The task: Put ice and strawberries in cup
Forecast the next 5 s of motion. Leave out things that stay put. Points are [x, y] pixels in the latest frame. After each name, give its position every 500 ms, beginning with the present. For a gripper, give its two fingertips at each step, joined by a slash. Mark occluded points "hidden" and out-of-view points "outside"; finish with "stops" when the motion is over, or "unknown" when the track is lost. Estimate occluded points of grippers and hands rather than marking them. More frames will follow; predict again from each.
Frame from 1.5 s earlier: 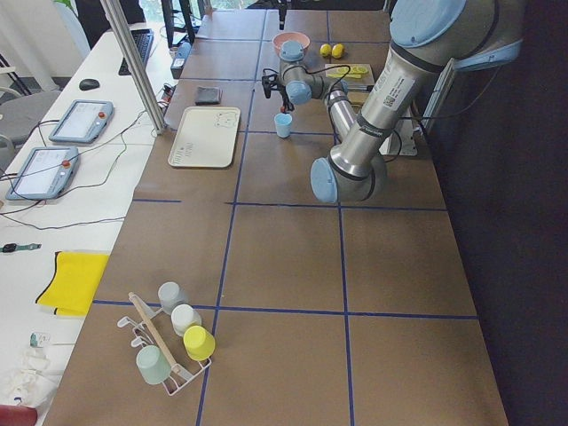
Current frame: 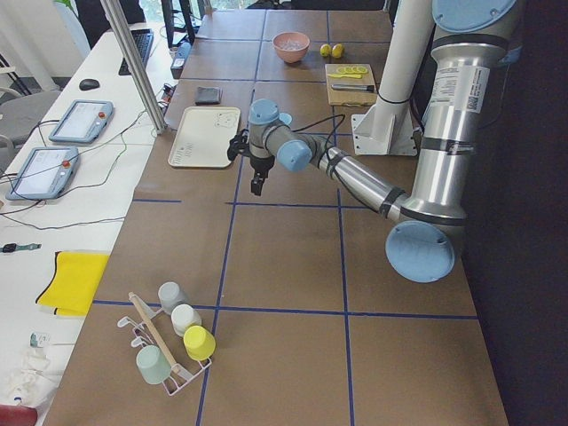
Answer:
robot's left gripper: [258, 195]/[265, 180] [239, 257]/[254, 233] [260, 273]/[269, 243] [270, 296]/[276, 263] [273, 297]/[279, 264] [277, 300]/[282, 267] [294, 309]/[297, 275] [289, 307]/[293, 273] [283, 304]/[288, 271] [275, 313]/[280, 280] [273, 314]/[278, 280]
robot's right gripper: [277, 8]/[276, 1] [278, 1]/outside [280, 2]/outside [277, 2]/outside [276, 1]/outside [277, 0]/outside outside [283, 3]/outside [283, 3]/outside [283, 3]/outside [289, 2]/outside

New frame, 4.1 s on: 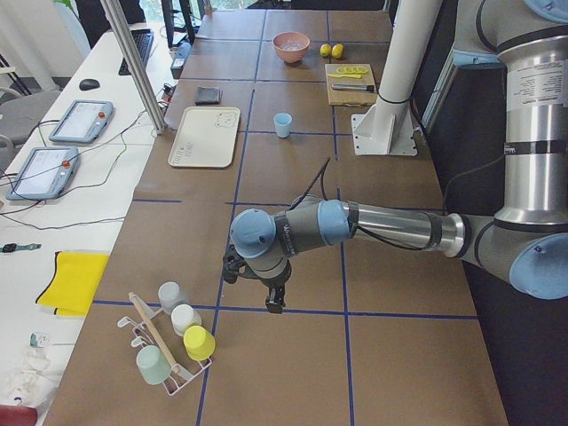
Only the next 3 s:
robot's left gripper: [282, 304]/[287, 271] [274, 314]/[279, 280] [273, 314]/[278, 280] [272, 314]/[278, 280] [272, 314]/[278, 281] [272, 312]/[278, 280] [270, 308]/[277, 276]

